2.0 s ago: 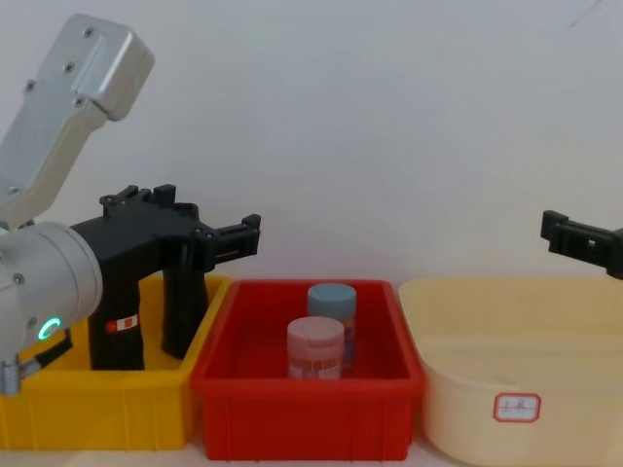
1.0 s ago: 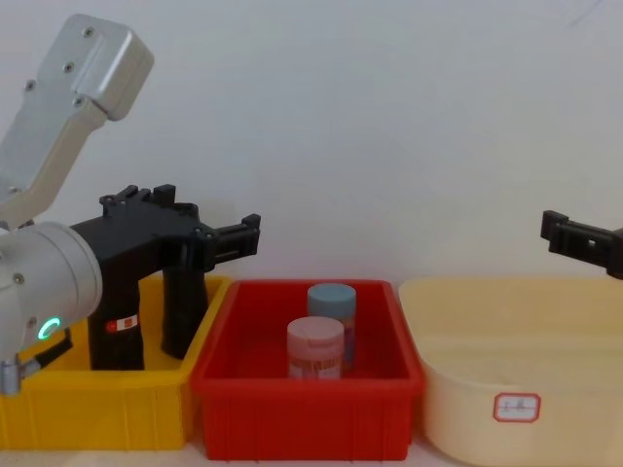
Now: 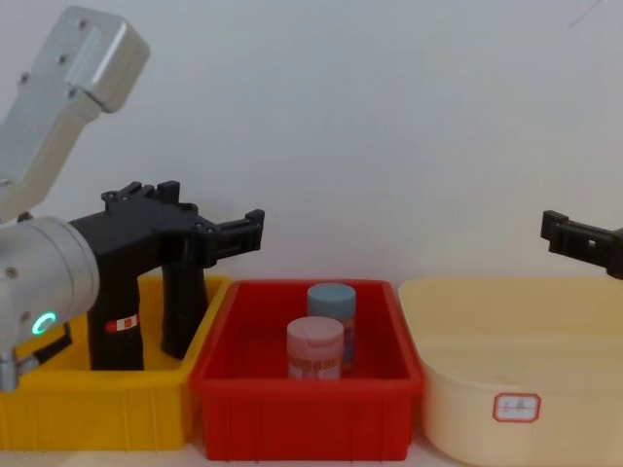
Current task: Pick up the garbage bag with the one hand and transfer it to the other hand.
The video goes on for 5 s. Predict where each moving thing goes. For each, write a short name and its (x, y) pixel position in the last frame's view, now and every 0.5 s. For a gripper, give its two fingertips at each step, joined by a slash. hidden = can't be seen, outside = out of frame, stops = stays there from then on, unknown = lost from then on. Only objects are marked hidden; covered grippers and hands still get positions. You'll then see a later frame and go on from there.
black garbage bag roll with red label: (113, 307) (113, 307) (113, 307) (113, 307) (113, 307) (113, 307) (113, 307) (113, 307) (113, 307) (114, 307) (118, 295)
robot's left gripper: (176, 189)/(257, 221) (132, 199)/(211, 227) (84, 210)/(159, 236) (60, 220)/(133, 247) (53, 232)/(124, 256) (45, 234)/(117, 252) (43, 236)/(114, 255) (70, 254)/(139, 273) (87, 268)/(153, 287) (106, 273)/(153, 287) (117, 270)/(147, 279)

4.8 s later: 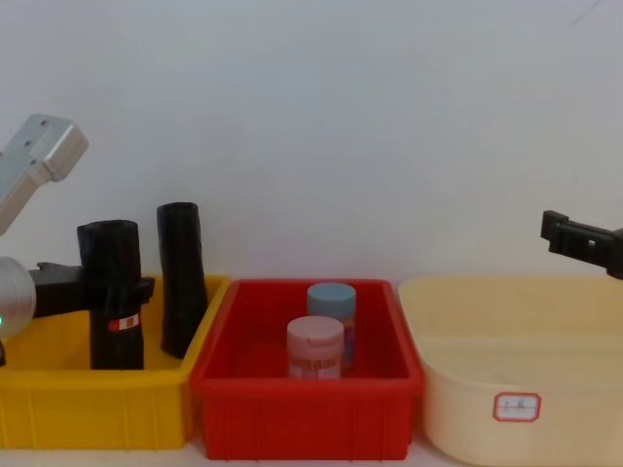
black garbage bag roll with red label: (115, 307) (124, 275) (147, 197) (189, 152) (249, 155) (284, 159) (297, 159) (316, 162) (342, 166) (352, 170) (353, 173)
robot's left gripper: (114, 275)/(147, 285) (127, 241)/(155, 248) (146, 153)/(174, 155) (196, 117)/(223, 115) (260, 129)/(287, 126) (290, 131)/(317, 127) (299, 130)/(326, 126) (322, 133)/(349, 130) (358, 133)/(384, 131) (374, 135)/(400, 135) (380, 141)/(406, 141)
robot's right gripper: (544, 219)/outside (544, 219)/outside (544, 219)/outside (544, 219)/outside (544, 219)/outside (529, 217)/(614, 203) (466, 225)/(541, 208) (377, 231)/(442, 209) (316, 239)/(378, 212) (297, 240)/(359, 213) (288, 238)/(351, 211)

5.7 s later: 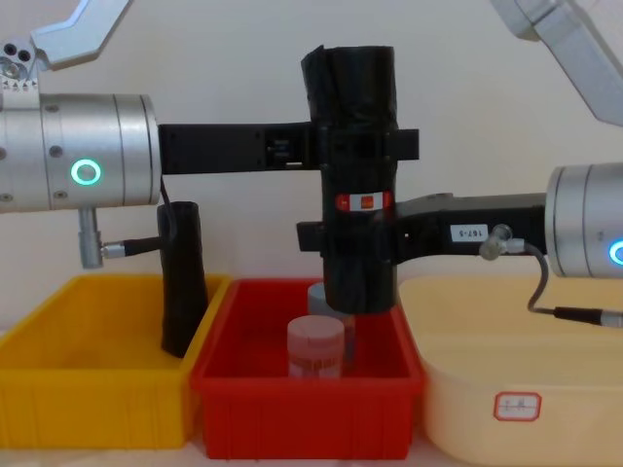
black garbage bag roll with red label: (355, 178) (358, 178) (378, 168) (435, 153) (491, 163) (516, 306) (478, 362) stops
robot's left gripper: (384, 144)/(414, 145) (373, 145)/(429, 146) (352, 137)/(411, 135) (295, 118)/(349, 110) (227, 116)/(278, 104) (162, 138)/(219, 132) (132, 150)/(191, 148) (124, 155)/(184, 153) (112, 188)/(177, 190) (112, 205)/(179, 210) (112, 209)/(179, 216)
robot's right gripper: (299, 230)/(333, 216) (304, 229)/(334, 216) (325, 219)/(354, 207) (383, 199)/(412, 189) (449, 203)/(479, 193) (476, 224)/(518, 209) (476, 233)/(539, 210) (470, 227)/(534, 204) (432, 194)/(499, 175) (383, 219)/(446, 193) (344, 276)/(401, 238)

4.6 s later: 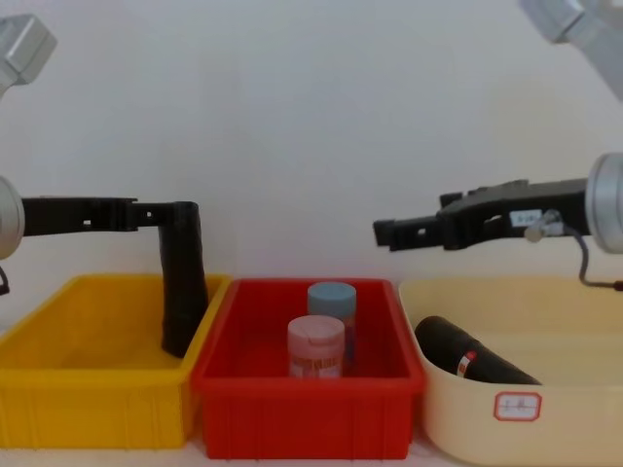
toothpick jar with pink lid: (315, 361) (315, 361) (315, 361) (315, 361) (315, 361) (315, 361) (315, 361) (324, 308) (334, 255) (343, 202) (429, 264)
robot's right gripper: (374, 230)/(437, 202) (339, 283)/(394, 244) (316, 297)/(366, 252) (306, 314)/(352, 270) (297, 328)/(343, 288) (285, 343)/(330, 304) (281, 358)/(325, 319) (285, 356)/(316, 330) (286, 314)/(319, 291) (317, 184)/(354, 169) (421, 158)/(461, 144)

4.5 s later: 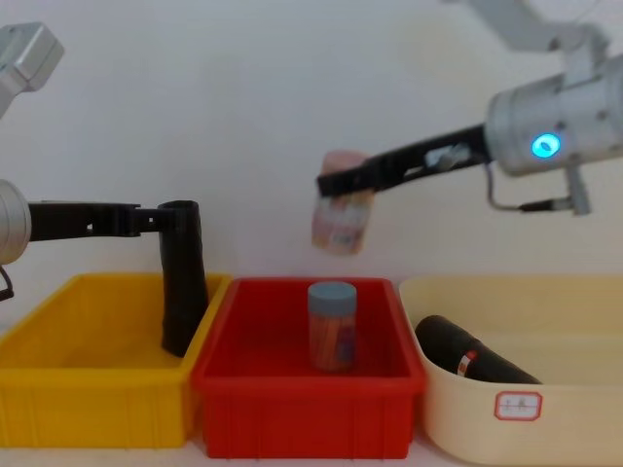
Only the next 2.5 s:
black garbage bag roll with red label: (478, 362) (473, 362) (468, 362) (463, 362) (459, 361) (458, 361)
toothpick jar with pink lid: (343, 202) (429, 264) (516, 326) (575, 352) (614, 354) (620, 349)
robot's left gripper: (112, 211)/(179, 217) (112, 211)/(179, 217) (112, 211)/(179, 217) (112, 211)/(179, 217) (138, 201)/(203, 208) (207, 189)/(268, 193)
robot's right gripper: (317, 184)/(354, 169) (421, 158)/(461, 144) (501, 206)/(546, 192) (521, 225)/(586, 206) (517, 205)/(585, 185) (485, 151)/(560, 130)

